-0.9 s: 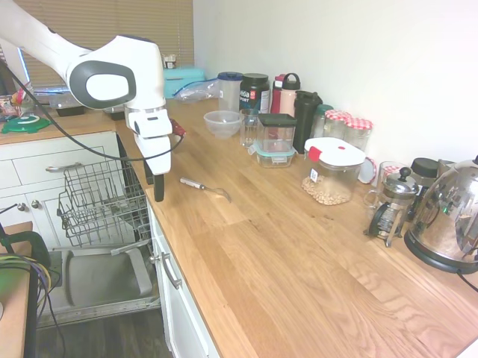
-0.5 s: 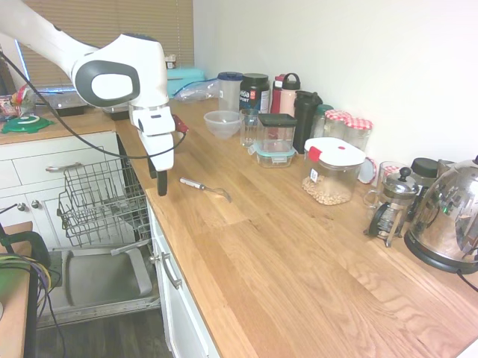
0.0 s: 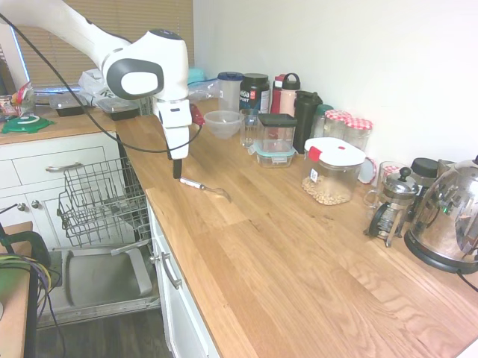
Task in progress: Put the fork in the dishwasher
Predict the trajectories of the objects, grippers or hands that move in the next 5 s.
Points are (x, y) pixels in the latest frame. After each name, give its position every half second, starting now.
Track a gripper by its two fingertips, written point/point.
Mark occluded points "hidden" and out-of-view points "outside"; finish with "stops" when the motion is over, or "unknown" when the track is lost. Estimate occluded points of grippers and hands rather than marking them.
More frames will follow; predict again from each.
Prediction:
metal fork with white handle: (205, 189) (205, 189) (205, 188) (205, 188) (196, 174) (186, 160) (171, 149) (142, 148) (117, 149) (117, 163) (119, 170)
gripper: (218, 156)/(212, 144) (215, 163)/(214, 151) (226, 166)/(227, 157) (229, 167)/(230, 161) (231, 163)/(231, 162) (225, 158)/(225, 158) (199, 124)/(199, 124) (155, 113)/(155, 113) (151, 145)/(151, 145) (153, 155)/(153, 155) (155, 162)/(155, 162)

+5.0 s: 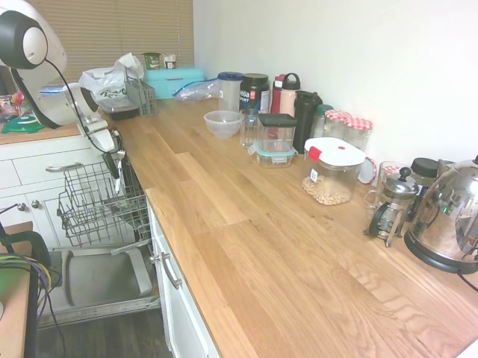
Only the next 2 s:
metal fork with white handle: (119, 170) (115, 183) (116, 196) (117, 209) (117, 220)
gripper: (155, 162)/(155, 162) (151, 176)/(150, 176) (150, 180)/(150, 180) (151, 178)/(150, 179) (152, 172)/(148, 173)

